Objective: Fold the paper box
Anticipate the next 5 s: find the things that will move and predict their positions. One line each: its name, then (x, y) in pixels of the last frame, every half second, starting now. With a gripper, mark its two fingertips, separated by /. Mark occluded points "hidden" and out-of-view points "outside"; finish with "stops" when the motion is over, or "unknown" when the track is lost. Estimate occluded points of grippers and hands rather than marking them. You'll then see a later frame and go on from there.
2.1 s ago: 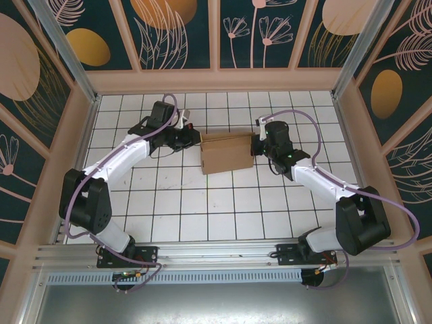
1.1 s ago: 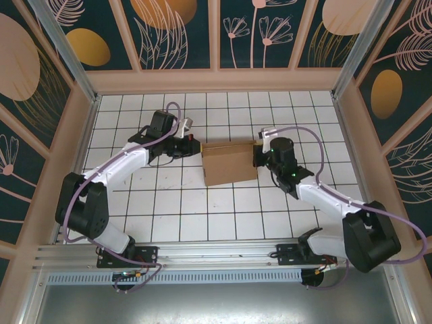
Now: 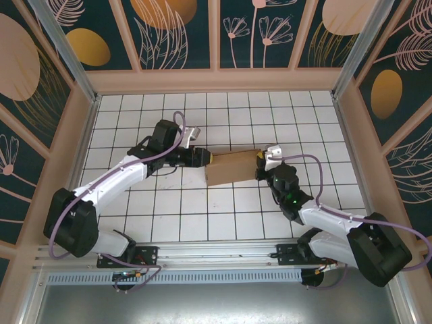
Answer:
robot's left gripper: (205, 158)/(212, 159) (199, 152)/(213, 152) (196, 154)/(205, 152) (198, 166)/(206, 164) (200, 163)/(207, 161) (200, 162)/(207, 160) (203, 161)/(207, 160) (205, 160)/(207, 160) (205, 161)/(207, 160) (204, 161)/(209, 160) (201, 154)/(213, 152)
robot's right gripper: (260, 153)/(260, 153) (258, 155)/(258, 155) (258, 155)/(258, 155) (258, 155)/(258, 155) (252, 159)/(265, 155) (263, 143)/(283, 143) (257, 149)/(265, 151) (258, 150)/(263, 151) (256, 152)/(263, 155) (256, 151)/(263, 152) (254, 137)/(271, 137)

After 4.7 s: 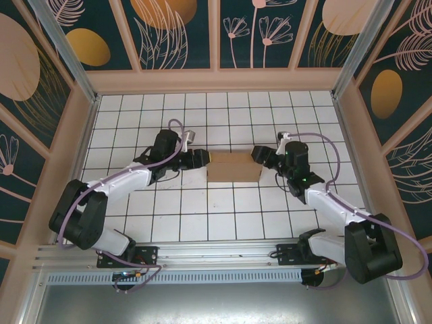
brown cardboard box: (235, 167) (235, 167) (236, 167) (236, 168) (236, 167) (236, 166) (236, 165) hidden hidden hidden (218, 155)
robot's left gripper: (202, 160)/(210, 158) (198, 147)/(214, 146) (164, 145)/(181, 138) (160, 151)/(178, 143) (162, 152)/(179, 144) (163, 153)/(180, 145) (163, 153)/(180, 145) (163, 152)/(180, 144) (162, 154)/(178, 145) (150, 155)/(164, 142) (146, 149)/(162, 138)
robot's right gripper: (254, 148)/(266, 151) (249, 137)/(267, 131) (217, 154)/(225, 136) (217, 162)/(221, 144) (216, 166)/(217, 147) (219, 169)/(219, 157) (219, 164)/(220, 155) (221, 140)/(225, 131) (211, 144)/(213, 135) (202, 160)/(204, 146) (197, 164)/(205, 140)

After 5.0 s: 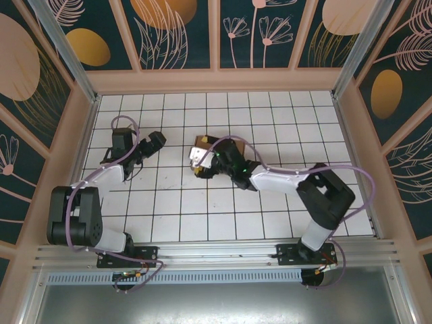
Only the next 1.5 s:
robot's left gripper: (147, 150)/(162, 138) (118, 144)/(142, 140) (118, 148)/(142, 145) (114, 148)/(138, 144)
robot's right gripper: (197, 165)/(204, 142) (253, 137)/(275, 127) (293, 147)/(316, 150) (291, 146)/(313, 148)

